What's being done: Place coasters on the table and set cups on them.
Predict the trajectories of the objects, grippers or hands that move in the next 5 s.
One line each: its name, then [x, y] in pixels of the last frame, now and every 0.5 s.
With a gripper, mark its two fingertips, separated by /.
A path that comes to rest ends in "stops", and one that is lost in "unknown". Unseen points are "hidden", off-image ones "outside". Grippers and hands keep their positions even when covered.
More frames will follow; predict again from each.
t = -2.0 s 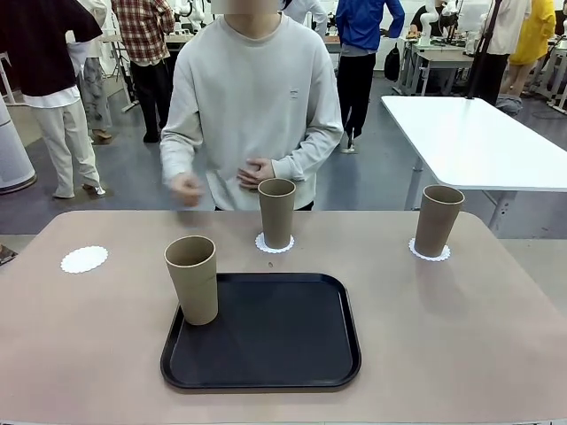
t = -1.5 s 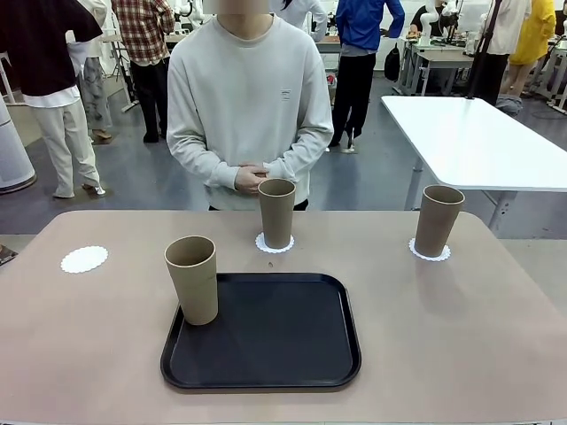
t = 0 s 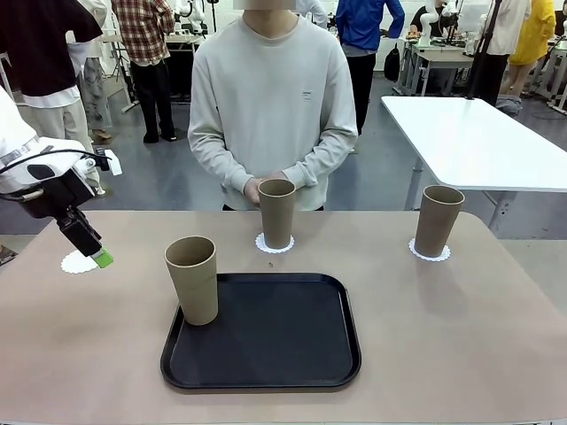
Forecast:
robot's left gripper: [107, 264]/[97, 242] [110, 261]/[102, 238] [138, 260]/[144, 228] [103, 268]/[125, 239] [113, 272]/[136, 245] [109, 272]/[133, 245] [126, 292]/[147, 262] [146, 289]/[166, 261] [163, 288]/[182, 261] [175, 295]/[195, 269] [181, 300]/[202, 273]

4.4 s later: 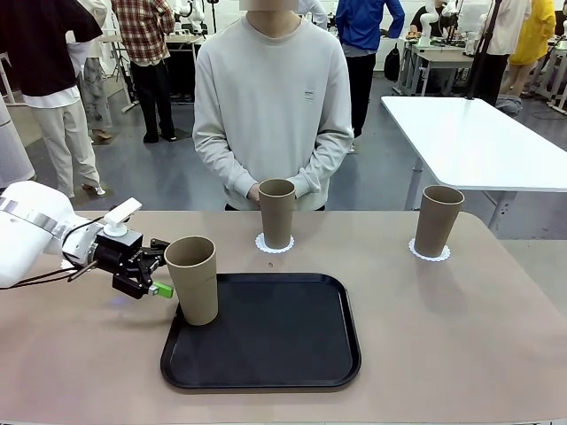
brown cup: [193, 279] [196, 279] [197, 281] [198, 282] [184, 268] [148, 229] [110, 189] [99, 187] [39, 185] [19, 179] [19, 181]
robot's left gripper: [173, 293]/[193, 267] [179, 298]/[200, 271] [189, 308]/[212, 280] [194, 316]/[218, 288] [200, 317]/[222, 292] [178, 293]/[199, 268] [116, 219]/[135, 199] [115, 221]/[134, 201] [57, 218]/[72, 199] [33, 201]/[41, 185] [34, 202]/[41, 185]

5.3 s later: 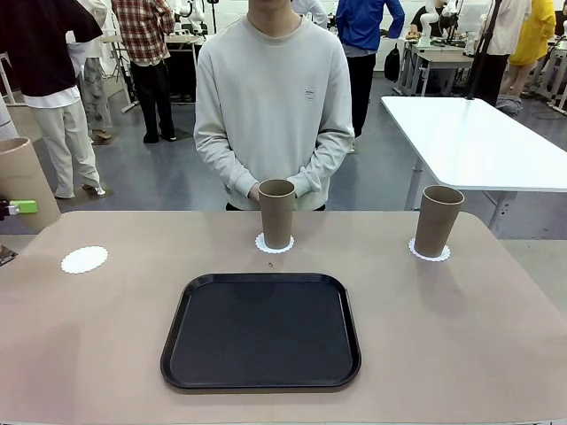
brown cup: [20, 184] [56, 202] [69, 222] [74, 225] [70, 227] stops
robot's left gripper: [40, 207]/[47, 192] [72, 224]/[77, 211] [84, 243]/[87, 227] [90, 249]/[94, 229] [83, 251]/[88, 230] [83, 253]/[88, 233] [83, 253]/[88, 233] [83, 252]/[90, 232] [81, 254]/[90, 234] [74, 258]/[85, 238] [66, 258]/[77, 237]

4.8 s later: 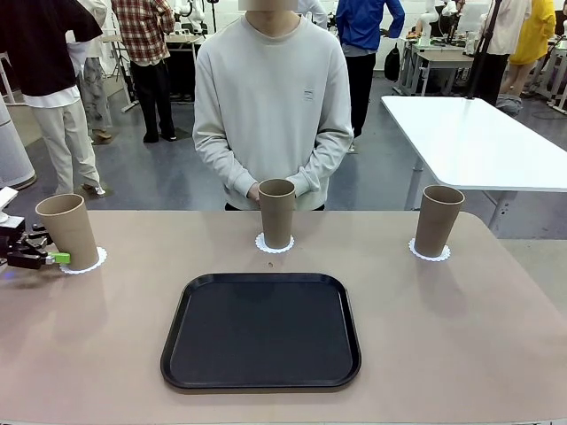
robot's left gripper: [70, 259]/[81, 239] [59, 257]/[69, 237] [29, 252]/[39, 233] outside outside outside outside outside outside outside outside

